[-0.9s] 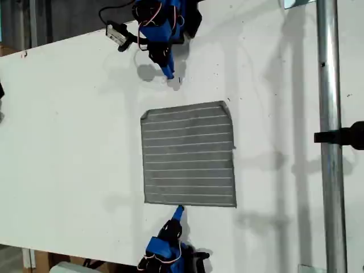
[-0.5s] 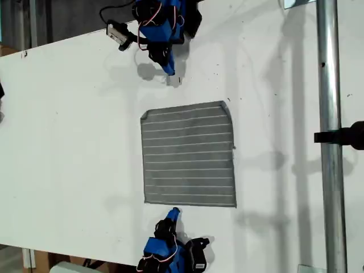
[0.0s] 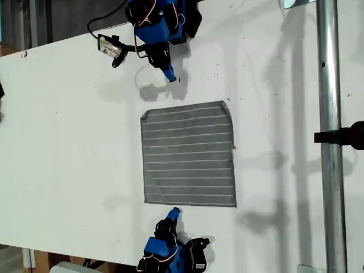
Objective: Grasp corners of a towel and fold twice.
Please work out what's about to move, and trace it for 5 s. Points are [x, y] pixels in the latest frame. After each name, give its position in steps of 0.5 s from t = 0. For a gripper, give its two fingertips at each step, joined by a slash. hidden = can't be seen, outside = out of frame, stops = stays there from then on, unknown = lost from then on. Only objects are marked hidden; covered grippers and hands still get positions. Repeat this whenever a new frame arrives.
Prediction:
gray striped towel: [188, 155] [188, 155] [188, 155] [189, 156] [190, 157] [190, 157] [190, 157] [187, 158] [189, 159] [179, 161] [159, 158]
robot's left gripper: [177, 209]/[177, 209] [177, 209]/[177, 209] [177, 209]/[177, 209] [177, 210]/[177, 210] [183, 209]/[183, 209] [201, 206]/[215, 195] [215, 201]/[230, 187] [222, 205]/[224, 203] [215, 209]/[215, 209] [181, 202]/[182, 202] [145, 190]/[146, 190]
robot's right gripper: [172, 82]/[172, 82] [196, 102]/[189, 96] [210, 106]/[197, 95] [214, 112]/[213, 111] [214, 115]/[214, 115] [214, 116]/[213, 115] [214, 116]/[213, 116] [214, 117]/[214, 116] [218, 115]/[217, 115] [189, 122]/[189, 122] [144, 121]/[144, 121]

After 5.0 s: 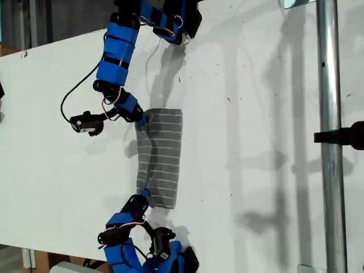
gray striped towel: [159, 158] [164, 159] [166, 160] [167, 158] [167, 156] [167, 156] [165, 166] [175, 110] [173, 124] stops
robot's left gripper: [145, 190]/[146, 190] [158, 195]/[158, 194] [159, 201]/[159, 201] [165, 204]/[168, 197] [162, 215]/[165, 213] [176, 219]/[178, 220] [177, 221]/[179, 222] [177, 221]/[179, 222] [177, 222]/[179, 223] [177, 222]/[179, 223] [179, 214]/[181, 214]
robot's right gripper: [144, 121]/[144, 121] [168, 124]/[168, 124] [170, 116]/[170, 115] [173, 108]/[168, 101] [161, 88]/[159, 72] [169, 101]/[172, 86] [168, 128]/[170, 123] [163, 70]/[163, 70] [171, 134]/[171, 134] [147, 127]/[147, 118] [168, 77]/[168, 75]

